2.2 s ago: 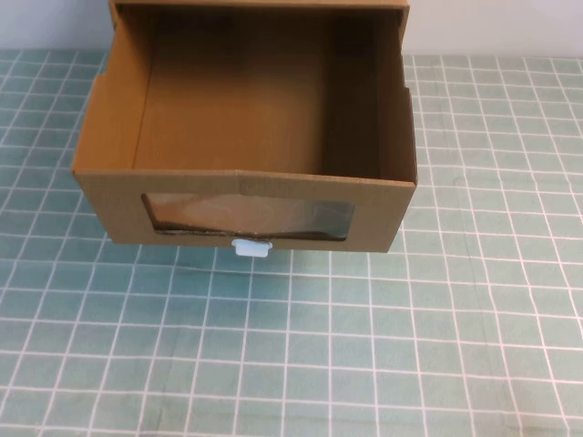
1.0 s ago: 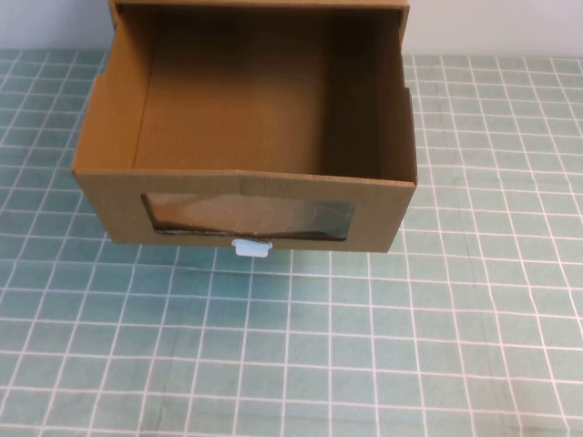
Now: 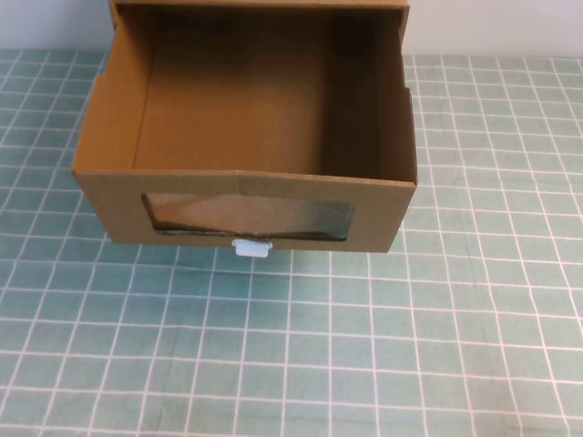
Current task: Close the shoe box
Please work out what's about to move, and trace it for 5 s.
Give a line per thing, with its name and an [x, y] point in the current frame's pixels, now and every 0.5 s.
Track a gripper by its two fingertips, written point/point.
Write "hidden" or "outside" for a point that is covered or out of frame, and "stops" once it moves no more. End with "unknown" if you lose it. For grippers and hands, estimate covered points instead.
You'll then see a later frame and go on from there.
right gripper: outside outside outside outside outside outside outside [413, 151]/[414, 169] [225, 255]/[222, 268] [246, 257]/[243, 267] [248, 254]/[244, 264]

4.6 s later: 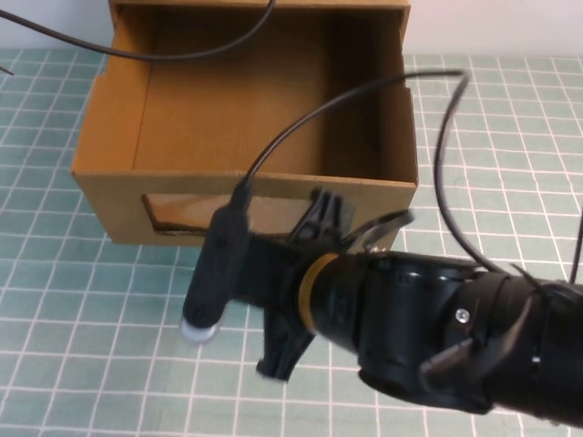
cardboard shoe box drawer with window: [249, 133] [249, 133] [254, 118] [263, 90] [268, 77] [269, 80] [268, 73] [267, 66] stops
right gripper: [250, 257]/[246, 267] [247, 253]/[244, 263] [251, 225]/[247, 233] [260, 163]/[256, 171] [267, 124]/[263, 132] [271, 117]/[268, 124] [271, 106]/[267, 114] [279, 88]/[275, 96] [287, 137]/[283, 148] outside outside

